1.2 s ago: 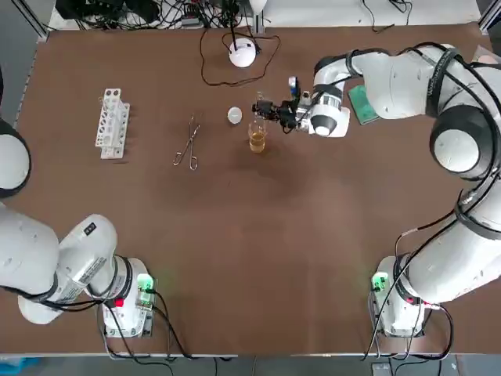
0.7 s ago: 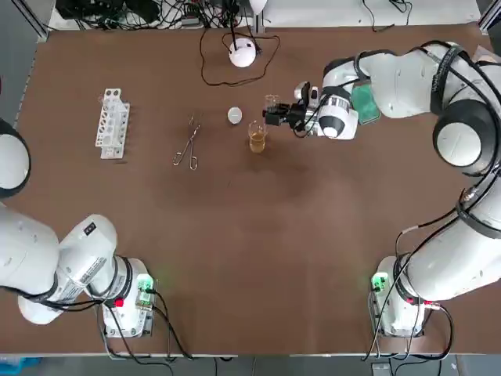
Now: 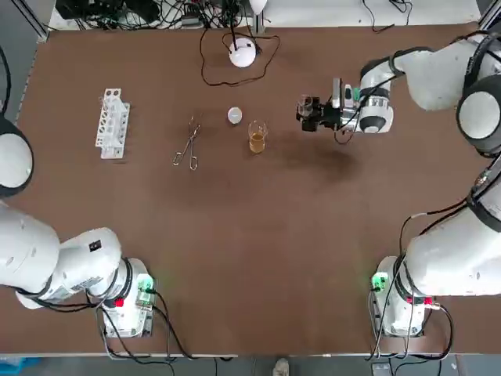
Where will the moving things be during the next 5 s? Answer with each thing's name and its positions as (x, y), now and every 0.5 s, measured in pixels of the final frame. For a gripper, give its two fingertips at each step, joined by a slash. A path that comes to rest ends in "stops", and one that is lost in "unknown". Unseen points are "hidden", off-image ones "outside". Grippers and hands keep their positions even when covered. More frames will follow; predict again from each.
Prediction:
empty clear glass beaker: (305, 108) (333, 122) (361, 136) (380, 147) (384, 151) stops
right gripper: (299, 107)/(299, 119) (327, 120)/(328, 133) (356, 133)/(356, 147) (374, 142)/(375, 156) (378, 145)/(380, 159) (378, 145)/(380, 160) (379, 146)/(380, 160) (378, 146)/(380, 161) stops

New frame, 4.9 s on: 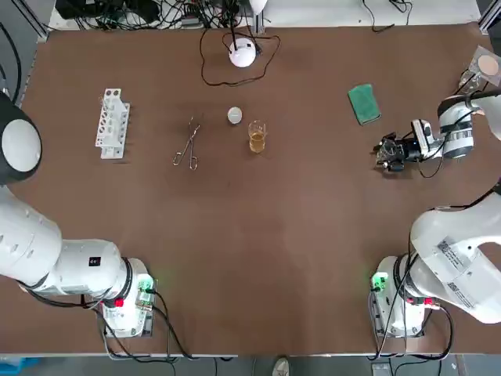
right gripper: (376, 146)/(380, 164) (376, 143)/(382, 168) (376, 142)/(383, 167) (376, 140)/(384, 166) (382, 132)/(391, 158) (392, 121)/(401, 146) (399, 103)/(409, 123) (396, 84)/(400, 96) (386, 64)/(394, 71) (375, 44)/(388, 46) (373, 26)/(397, 29)

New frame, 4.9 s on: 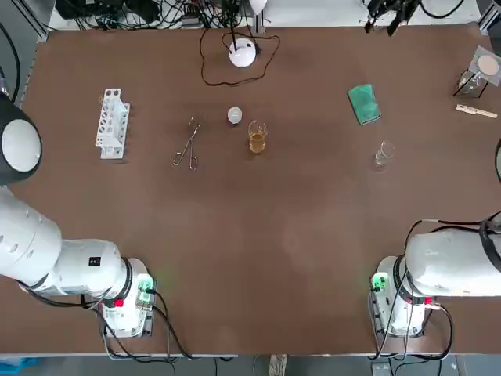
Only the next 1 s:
right gripper: (367, 31)/(390, 34) (398, 6)/(427, 7) (435, 5)/(466, 3)

